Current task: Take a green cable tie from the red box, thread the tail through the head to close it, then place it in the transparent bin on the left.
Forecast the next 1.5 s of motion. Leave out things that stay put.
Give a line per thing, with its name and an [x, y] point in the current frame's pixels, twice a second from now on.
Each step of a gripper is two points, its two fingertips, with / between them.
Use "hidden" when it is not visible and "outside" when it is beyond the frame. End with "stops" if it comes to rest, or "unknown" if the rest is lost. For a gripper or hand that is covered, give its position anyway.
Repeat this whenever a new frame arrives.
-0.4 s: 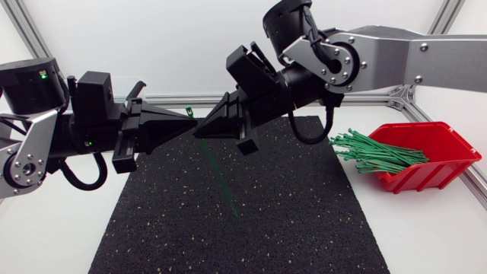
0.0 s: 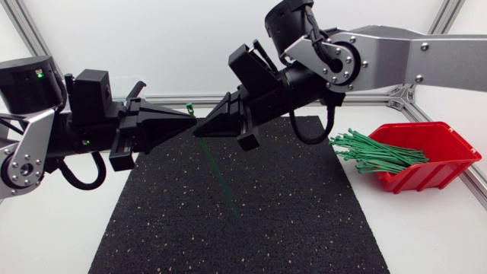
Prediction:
robot's left gripper: [197, 121]/[197, 123] [194, 111]/[196, 119] [195, 111]/[197, 118] [192, 104]/[193, 109]
robot's right gripper: [192, 134]/[192, 134] [195, 125]/[195, 125] [192, 126]/[192, 126] [190, 130]/[190, 130]

